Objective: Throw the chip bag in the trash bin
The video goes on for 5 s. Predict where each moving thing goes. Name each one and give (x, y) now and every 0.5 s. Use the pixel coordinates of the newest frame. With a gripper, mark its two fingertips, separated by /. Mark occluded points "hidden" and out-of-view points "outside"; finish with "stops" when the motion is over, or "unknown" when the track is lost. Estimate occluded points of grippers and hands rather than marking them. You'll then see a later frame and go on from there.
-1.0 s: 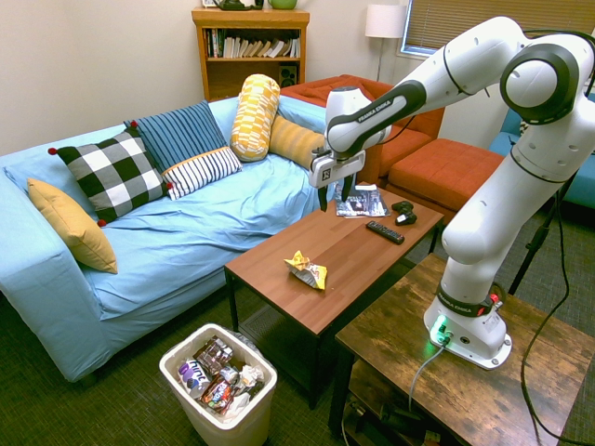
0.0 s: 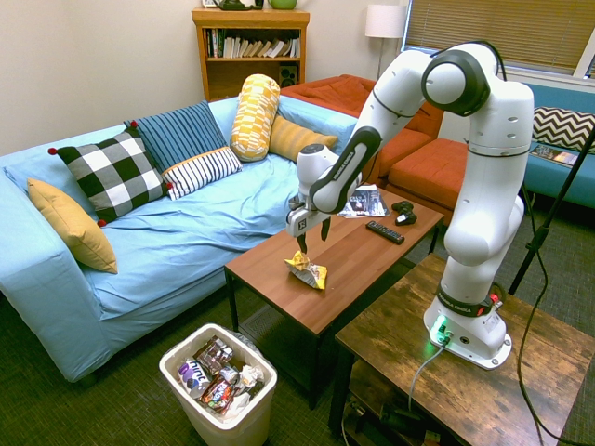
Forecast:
yellow chip bag: (306, 270) (306, 270) (309, 270) (308, 269) (307, 264) (277, 261) (239, 303) (232, 321) (230, 335) (228, 341) (219, 352)
robot gripper: (305, 253)/(324, 241) (299, 269)/(318, 256) (295, 274)/(311, 261) (295, 270)/(308, 258) (297, 262)/(304, 254) (270, 256)/(273, 250) (227, 299)/(232, 292) (217, 319)/(222, 312) (213, 335)/(218, 328) (212, 342)/(223, 324) (212, 343)/(225, 321)

